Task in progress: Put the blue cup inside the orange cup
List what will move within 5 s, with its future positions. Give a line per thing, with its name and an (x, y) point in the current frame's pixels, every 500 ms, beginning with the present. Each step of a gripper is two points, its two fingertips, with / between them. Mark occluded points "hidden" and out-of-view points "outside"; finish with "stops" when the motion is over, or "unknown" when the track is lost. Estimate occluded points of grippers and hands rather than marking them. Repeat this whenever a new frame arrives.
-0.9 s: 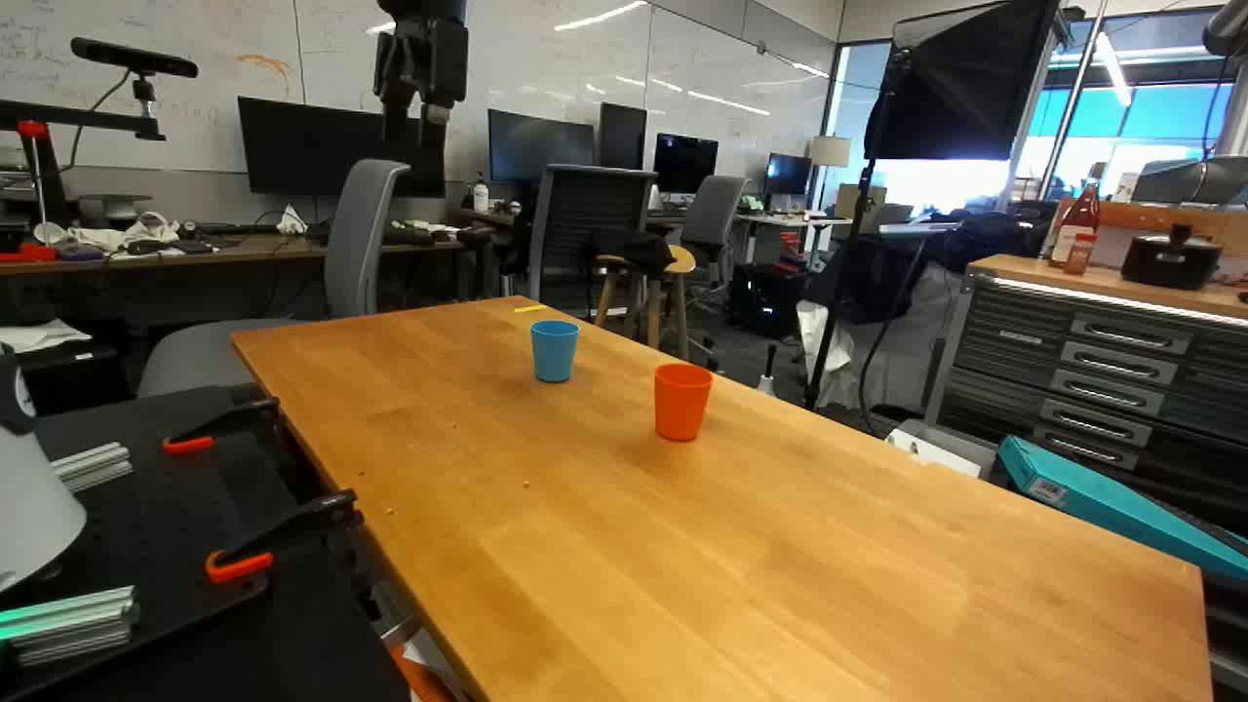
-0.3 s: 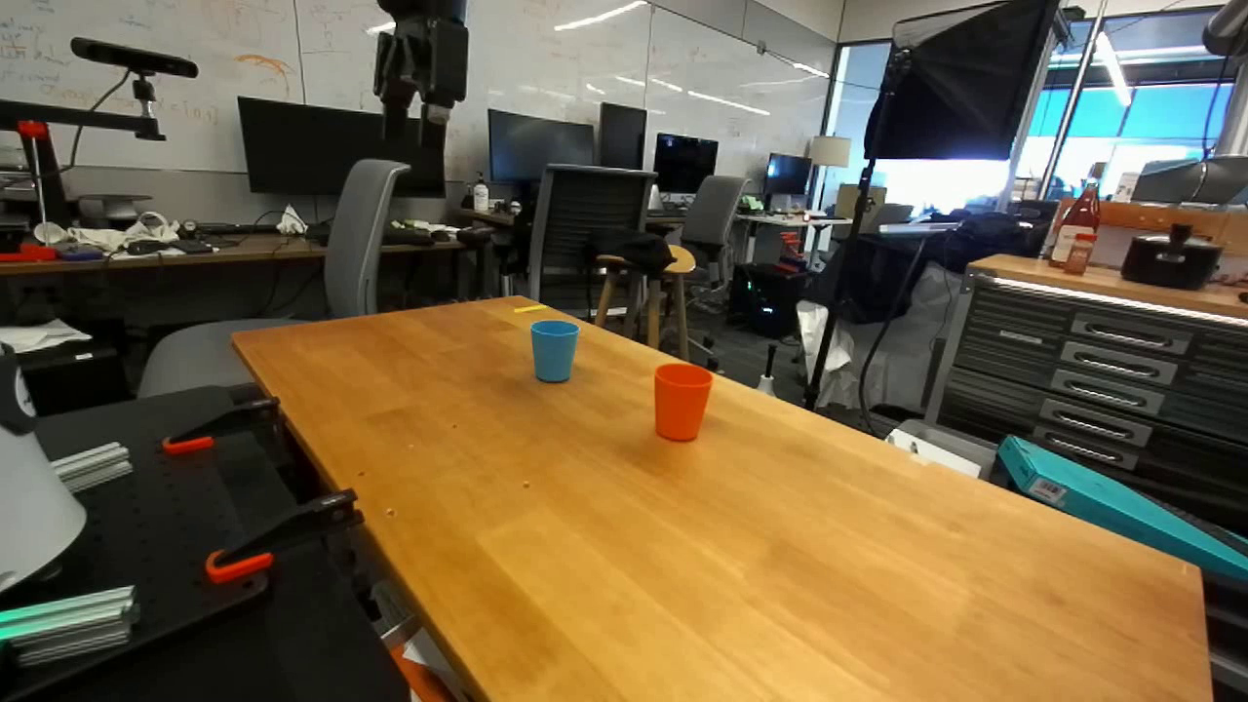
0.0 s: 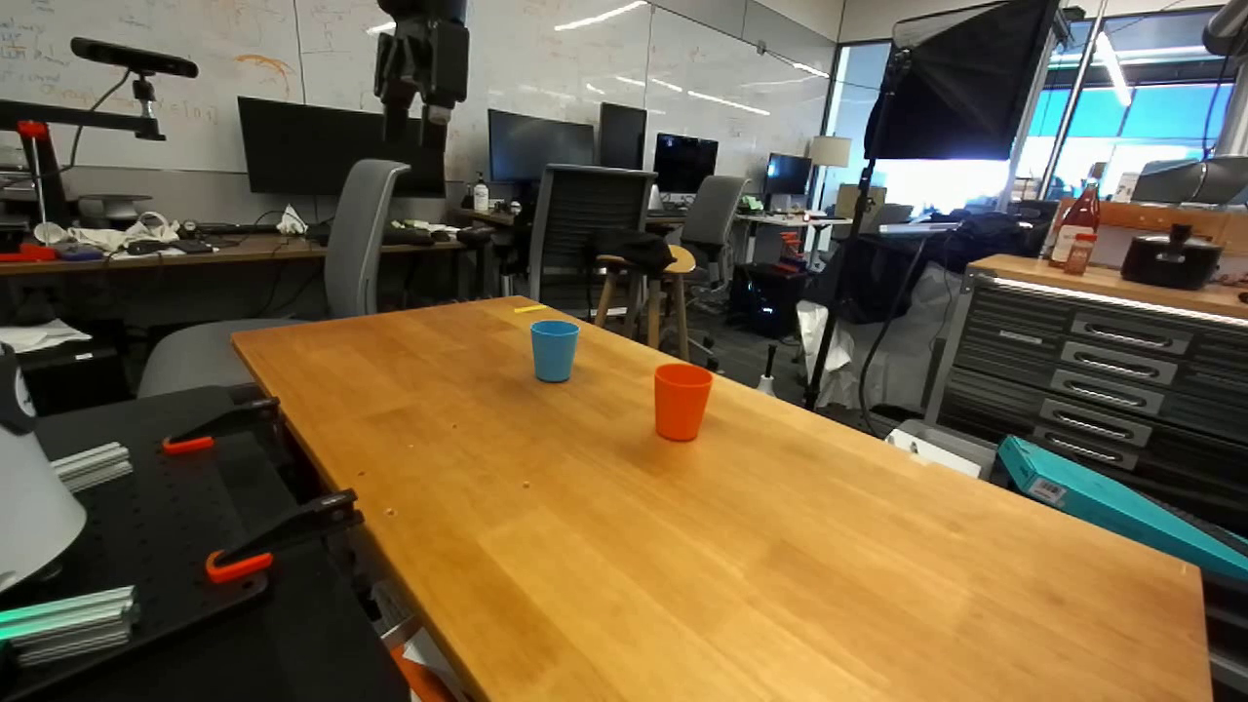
blue cup: (554, 351) (554, 351) (554, 351) (554, 351) (554, 351) (565, 353) (606, 320) (658, 301) (678, 320) (680, 333) (685, 339)
gripper: (433, 153)/(398, 149) (500, 220)/(458, 216) (541, 292)/(503, 286) (547, 325)/(513, 317) (553, 331)/(532, 326) (557, 341)/(555, 340) (582, 322)/(580, 322) (652, 286)/(650, 286) (674, 314)/(672, 314) (669, 329)/(667, 329) (675, 326)/(673, 326)

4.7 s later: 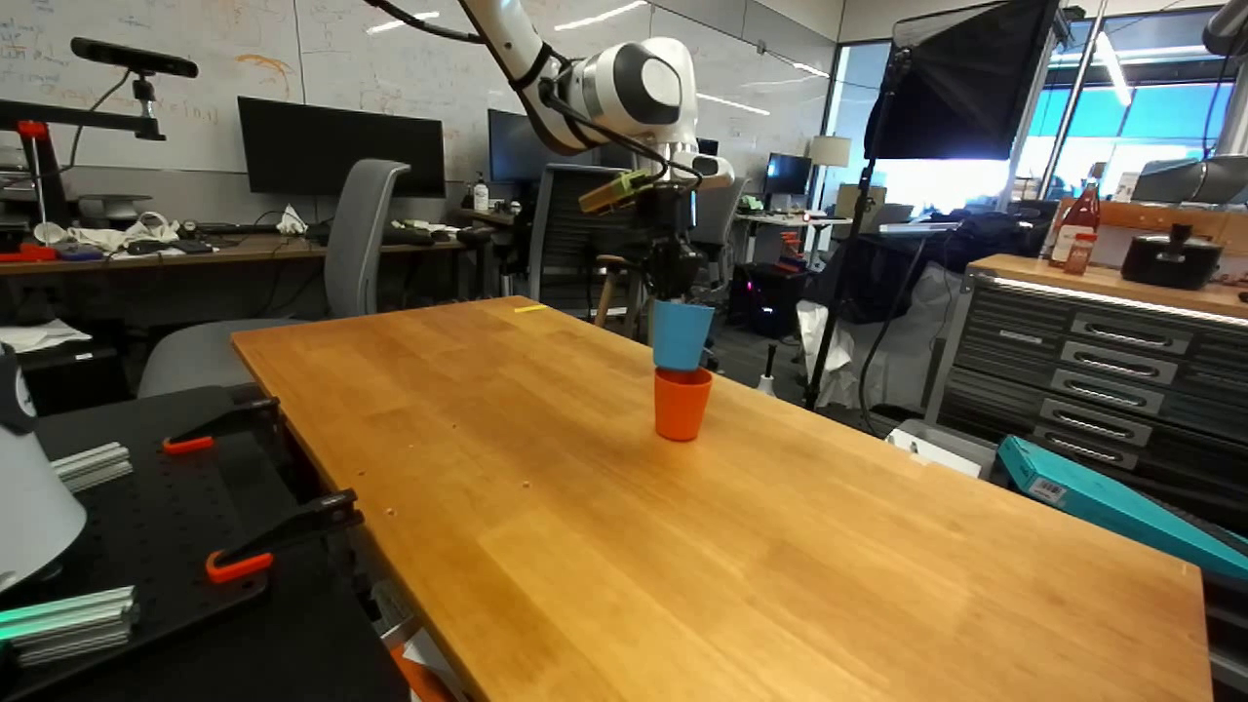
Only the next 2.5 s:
blue cup: (681, 335) (687, 341) (692, 348) (687, 373) (684, 384) (684, 384)
gripper: (672, 328)/(670, 328) (677, 327)/(675, 327) (690, 328)/(681, 328) (686, 319)/(658, 317) (656, 257)/(613, 255) (658, 200)/(609, 201)

